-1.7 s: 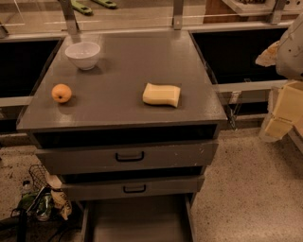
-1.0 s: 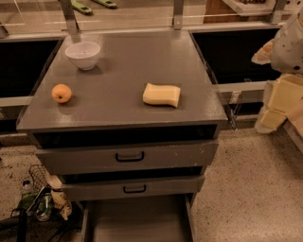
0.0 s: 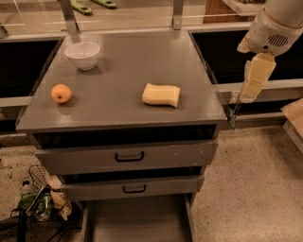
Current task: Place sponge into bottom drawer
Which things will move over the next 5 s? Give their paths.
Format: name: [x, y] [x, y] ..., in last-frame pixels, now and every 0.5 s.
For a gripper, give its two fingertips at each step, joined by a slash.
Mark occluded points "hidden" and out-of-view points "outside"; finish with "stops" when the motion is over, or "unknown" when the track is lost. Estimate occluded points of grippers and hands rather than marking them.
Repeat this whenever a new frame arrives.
robot gripper with yellow fingers: [245, 101]/[238, 50] [235, 99]/[227, 49] [224, 97]/[215, 49] [214, 96]/[205, 49] [206, 96]/[195, 50] [200, 97]/[189, 51] [198, 101]/[189, 59] [195, 105]/[188, 66] [185, 106]/[177, 68] [177, 108]/[167, 70] [175, 111]/[166, 75]

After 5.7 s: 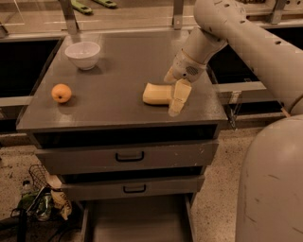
yellow sponge: [161, 95] [161, 95] [161, 95] [161, 96] [161, 97] [161, 97] [159, 96] [156, 91] [154, 86] [157, 91] [161, 104]
robot gripper with yellow fingers: [173, 114]/[165, 80] [170, 115]/[164, 80] [170, 115]/[165, 79] [169, 112]/[165, 83] [168, 109]/[164, 87] [167, 106]/[164, 90] [164, 106]/[162, 89] [162, 101]/[160, 83] [160, 96]/[157, 77] [165, 103]/[160, 80] [169, 118]/[162, 91]

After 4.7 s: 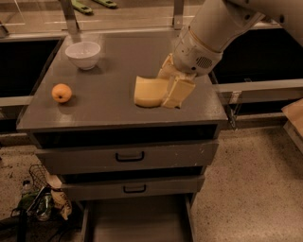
yellow sponge: [159, 93] [161, 112] [161, 125] [161, 133] [162, 136] [162, 154] [162, 171] [162, 180] [160, 185] [157, 197] [153, 220]
robot gripper with yellow fingers: [167, 105]/[161, 81] [169, 125]/[161, 98] [169, 138]/[161, 112] [169, 146]/[161, 119] [168, 150]/[161, 122] [167, 169]/[161, 140] [167, 187]/[162, 158] [166, 195]/[162, 166] [165, 200]/[161, 172] [161, 212]/[158, 183] [156, 237]/[155, 206]

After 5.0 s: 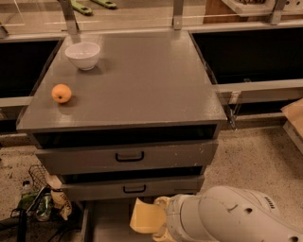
yellow sponge: [153, 220] [152, 222] [147, 224] [143, 224] [143, 228] [144, 234] [144, 240] [143, 240] [142, 239] stops
robot gripper with yellow fingers: [156, 237]/[155, 206] [154, 239]/[154, 208] [148, 239]/[149, 210] [145, 239]/[145, 211] [145, 240]/[145, 215] [145, 240]/[146, 221] [146, 240]/[147, 228] [145, 240]/[147, 228] stops

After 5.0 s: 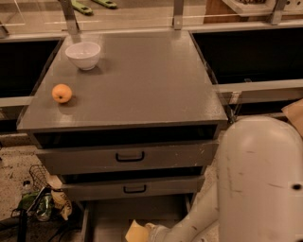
robot gripper with yellow fingers: [143, 240]/[145, 227] [144, 240]/[146, 229] [144, 240]/[147, 230] [144, 240]/[146, 230] [144, 240]/[146, 233] [144, 240]/[147, 233] [144, 240]/[147, 234] stops

